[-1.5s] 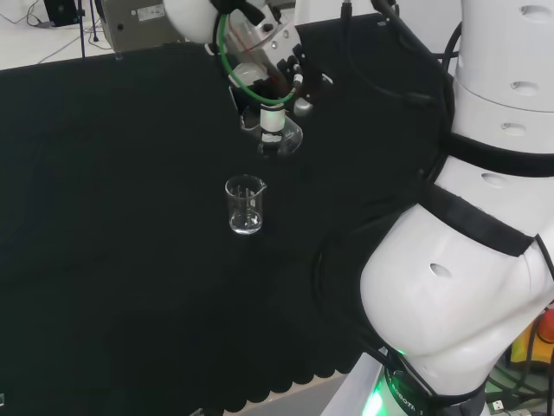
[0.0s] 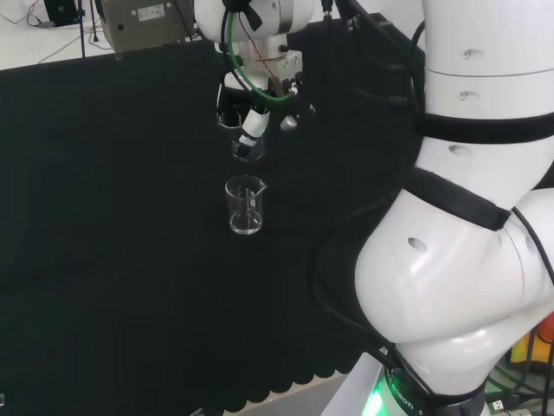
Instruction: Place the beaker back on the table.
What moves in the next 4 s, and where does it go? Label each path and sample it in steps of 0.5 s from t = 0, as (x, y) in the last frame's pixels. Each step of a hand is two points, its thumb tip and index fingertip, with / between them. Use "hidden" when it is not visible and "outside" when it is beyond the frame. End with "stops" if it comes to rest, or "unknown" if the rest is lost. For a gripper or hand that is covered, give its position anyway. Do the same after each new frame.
clear glass beaker: (240, 135) (242, 138) (243, 141) (245, 144) (247, 147) (247, 149) (245, 150) stops
five-fingered robot hand: (240, 153)/(229, 120) (241, 156)/(231, 123) (242, 159)/(233, 126) (243, 161)/(235, 128) (244, 165)/(238, 133) (244, 167)/(237, 135) (243, 165)/(232, 134) (241, 164)/(227, 133) (240, 163)/(224, 133)

